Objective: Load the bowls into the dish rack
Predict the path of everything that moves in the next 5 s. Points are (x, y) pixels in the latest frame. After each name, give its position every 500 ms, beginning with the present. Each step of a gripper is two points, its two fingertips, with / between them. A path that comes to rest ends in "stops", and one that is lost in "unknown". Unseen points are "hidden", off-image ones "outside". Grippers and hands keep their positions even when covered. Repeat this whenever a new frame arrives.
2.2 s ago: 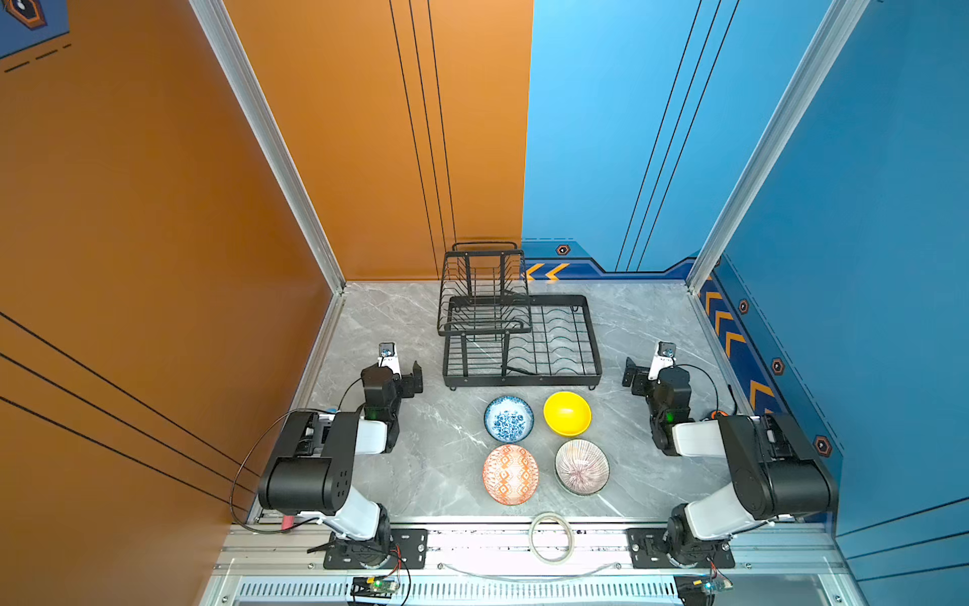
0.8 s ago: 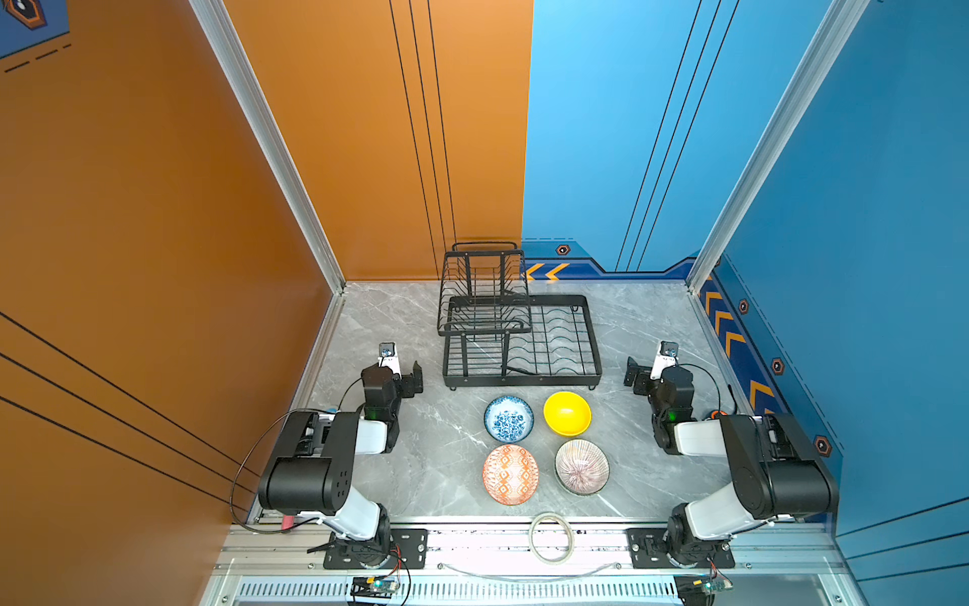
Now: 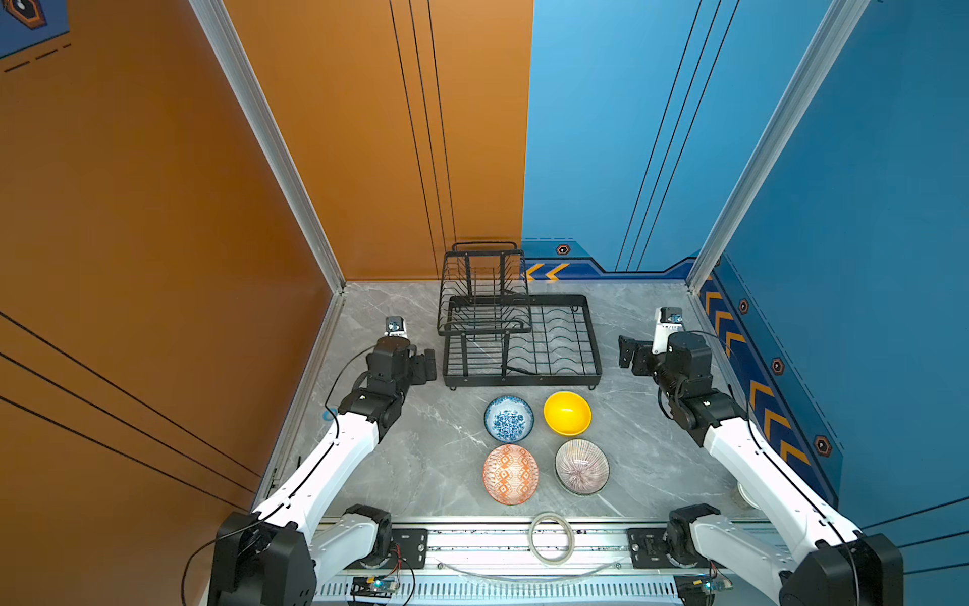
blue and white patterned bowl: (509, 418) (509, 418) (509, 418) (509, 418) (510, 417) (505, 412) (503, 406) (515, 398) (523, 389) (528, 386) (536, 386)
robot's left gripper: (390, 354)/(430, 352) (431, 399)/(469, 401) (456, 411)/(493, 415) (476, 416)/(494, 418) (488, 412)/(494, 413) (488, 413)/(490, 413) (477, 398)/(479, 398) (498, 385)/(500, 386) (502, 374)/(504, 375) (509, 372)/(511, 373) (511, 371)/(513, 372)
robot's right gripper: (623, 338)/(665, 340) (598, 366)/(638, 363) (592, 371)/(631, 367) (590, 372)/(629, 368) (591, 372)/(629, 368) (592, 372)/(631, 368) (572, 381)/(608, 370) (540, 389)/(568, 371) (542, 386)/(562, 377) (542, 380)/(550, 378) (547, 378)/(551, 377)

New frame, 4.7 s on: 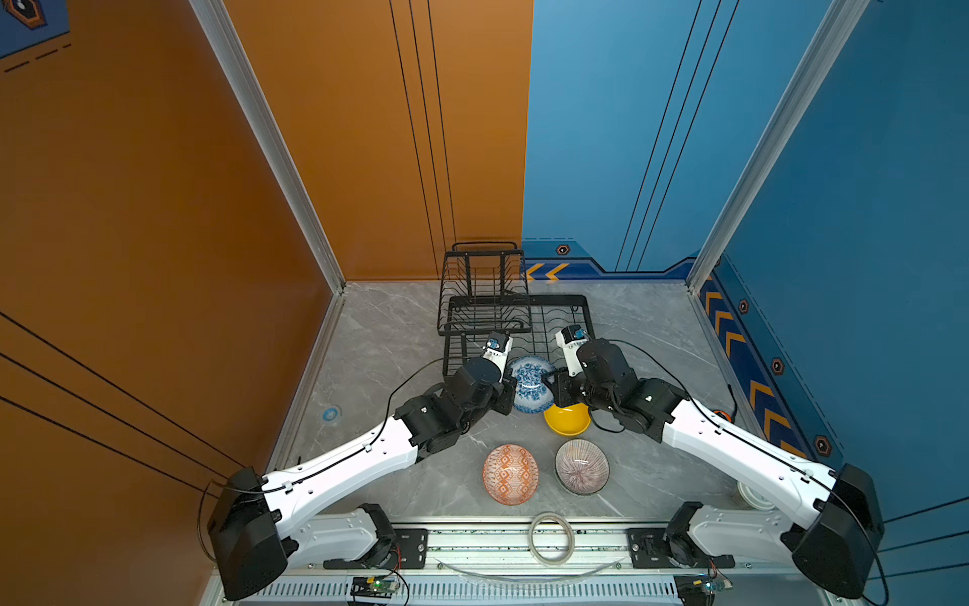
blue and white patterned bowl: (530, 385) (540, 387) (553, 386) (550, 380) (547, 364) (549, 346) (551, 327) (541, 318) (533, 311) (521, 308) (515, 306)
robot's left gripper: (510, 371)/(512, 372) (512, 372)/(515, 374) (468, 370)/(508, 386) (455, 376)/(493, 390) (456, 379)/(494, 392) (456, 378)/(493, 391) (453, 382)/(490, 394) stops
robot's right gripper: (544, 378)/(550, 377) (549, 379)/(553, 378) (567, 370)/(570, 368) (571, 358)/(573, 356) (553, 341)/(554, 339) (560, 325)/(560, 324) (566, 308)/(567, 306) (549, 303)/(550, 301) (542, 295)/(543, 294) (530, 292)/(530, 290) (524, 291)/(524, 290)

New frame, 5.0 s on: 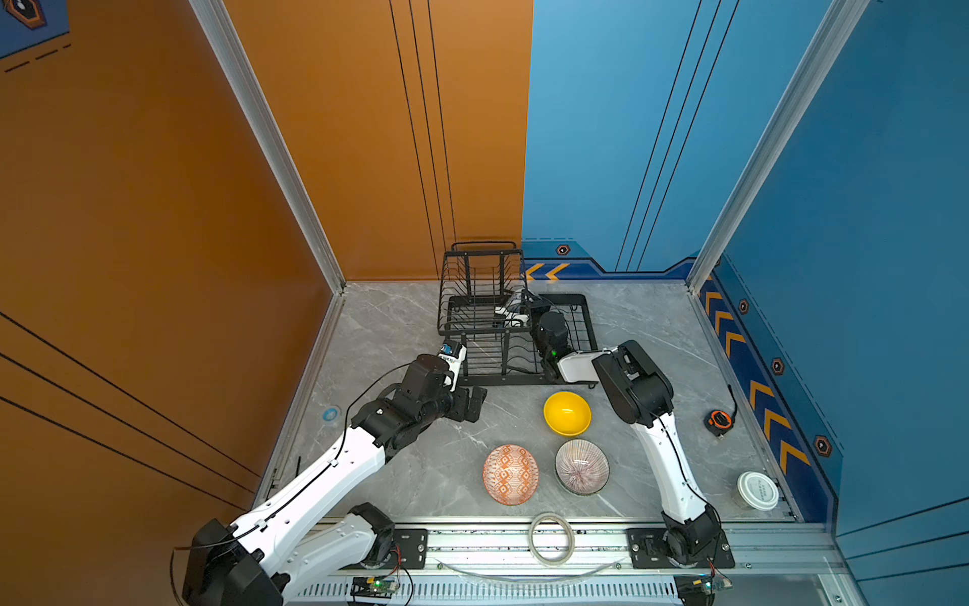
robot's left gripper: (449, 382)/(485, 393) (449, 382)/(485, 393) (447, 382)/(484, 392) (447, 383)/(483, 394) (447, 386)/(483, 396) (447, 386)/(483, 397) (445, 387)/(481, 398) (442, 386)/(478, 397) (437, 391)/(474, 402) (452, 397)/(489, 411) (481, 396)/(517, 411)
robot's right gripper: (524, 291)/(524, 290) (520, 291)/(520, 290) (513, 292)/(513, 291) (517, 295)/(517, 293) (518, 296)/(518, 295) (516, 303)/(518, 294) (520, 314)/(526, 287) (539, 317)/(543, 290) (567, 315)/(579, 288) (581, 328)/(615, 302) (590, 348)/(629, 335)

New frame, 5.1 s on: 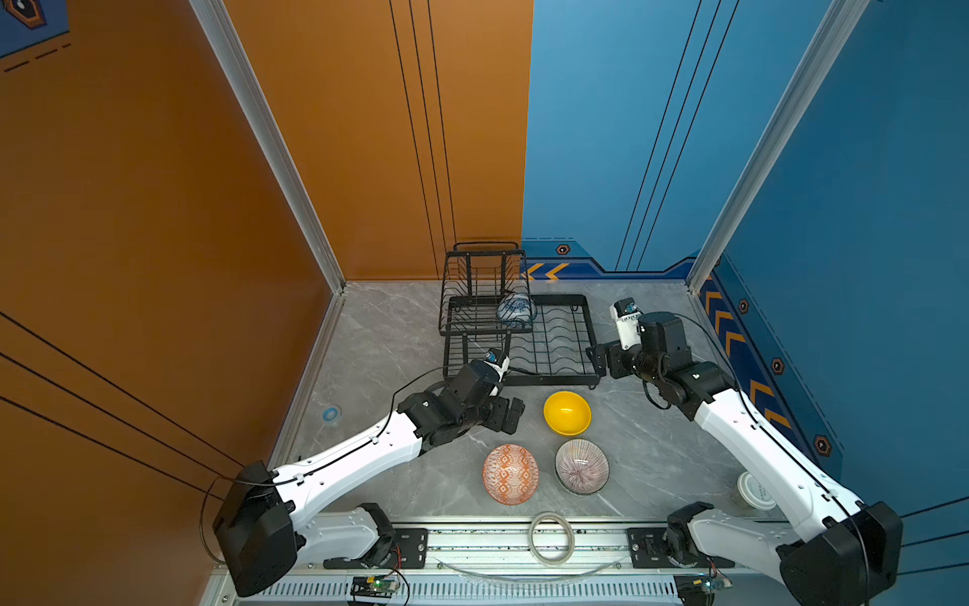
yellow bowl: (566, 414) (566, 414) (568, 414) (568, 414) (571, 415) (573, 412) (575, 405) (578, 394) (582, 374) stops
robot's left gripper: (488, 395)/(524, 409) (514, 397)/(549, 410) (533, 402)/(562, 412) (542, 411)/(562, 418) (552, 412)/(563, 415) (555, 412)/(558, 413) (557, 406)/(559, 407) (566, 381)/(569, 382) (563, 355)/(566, 357) stops
robot's right gripper: (589, 351)/(628, 340) (588, 353)/(625, 344) (588, 357)/(625, 348) (588, 358)/(625, 349) (590, 358)/(627, 349) (590, 358)/(627, 349) (591, 359)/(627, 350) (591, 357)/(627, 349) (589, 358)/(625, 347) (588, 360)/(614, 354) (591, 359)/(603, 356)

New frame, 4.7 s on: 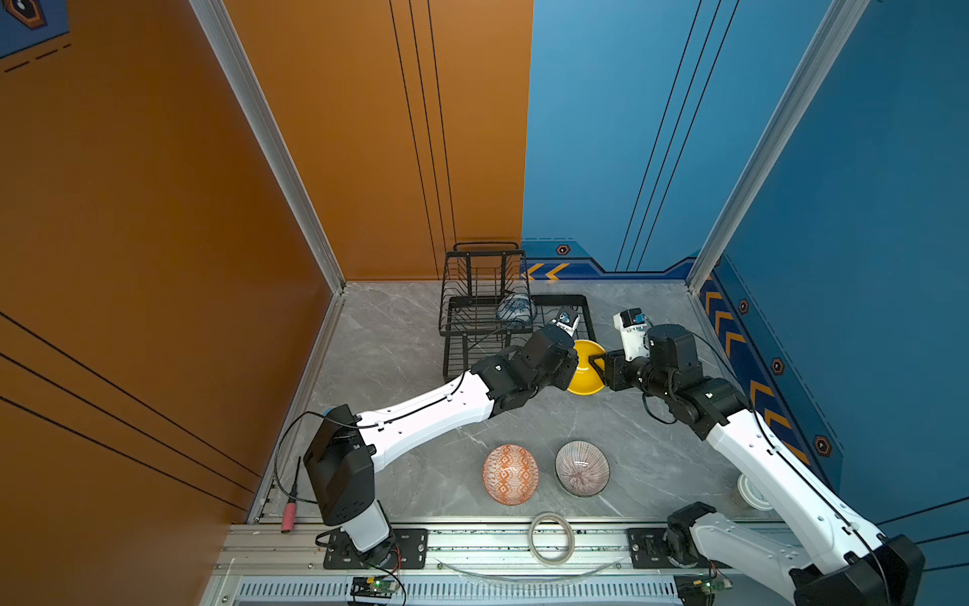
yellow bowl: (584, 367) (584, 369) (584, 370) (583, 365) (576, 351) (565, 330) (554, 309) stops
robot's left gripper: (565, 351)/(568, 352) (567, 349)/(570, 351) (549, 349)/(573, 362) (507, 360)/(544, 381) (485, 375)/(522, 396) (470, 371)/(507, 388) stops
robot's right gripper: (592, 359)/(610, 355) (594, 358)/(599, 357) (591, 363)/(595, 362) (594, 358)/(598, 356) (591, 332)/(595, 329) (588, 307)/(591, 304) (567, 290)/(569, 287) stops

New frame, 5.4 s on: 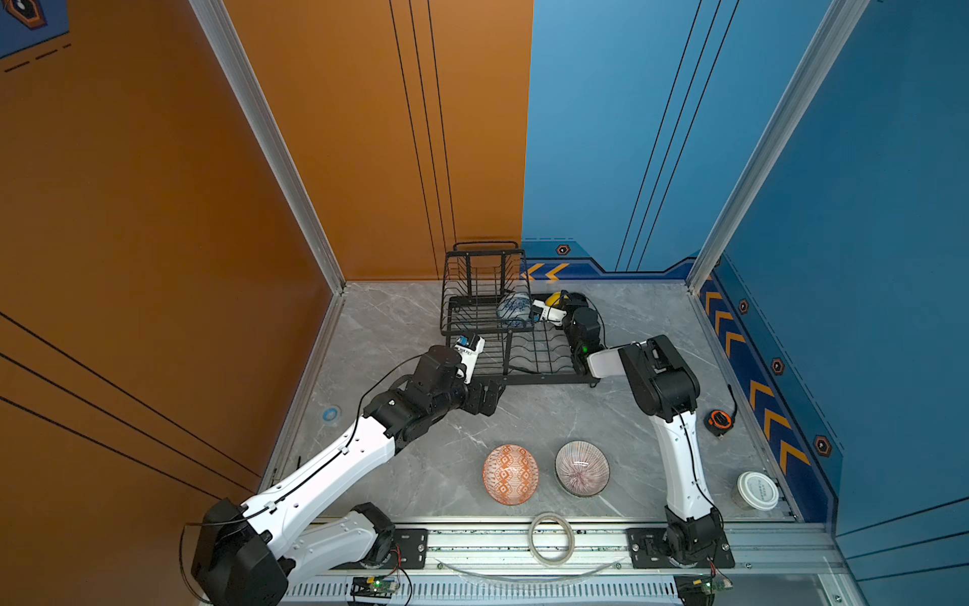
robot's left gripper: (469, 372)/(504, 386) (469, 373)/(504, 387) (465, 375)/(500, 389) (464, 376)/(499, 390) (455, 383)/(491, 397) (454, 400)/(489, 414) (465, 435)/(497, 451) (479, 454)/(492, 461) (490, 463)/(494, 466) stops
robot's right gripper: (564, 293)/(565, 291) (565, 296)/(566, 294) (562, 300)/(564, 294) (561, 301)/(576, 276) (571, 309)/(595, 283) (573, 333)/(613, 315) (563, 371)/(599, 356) stops

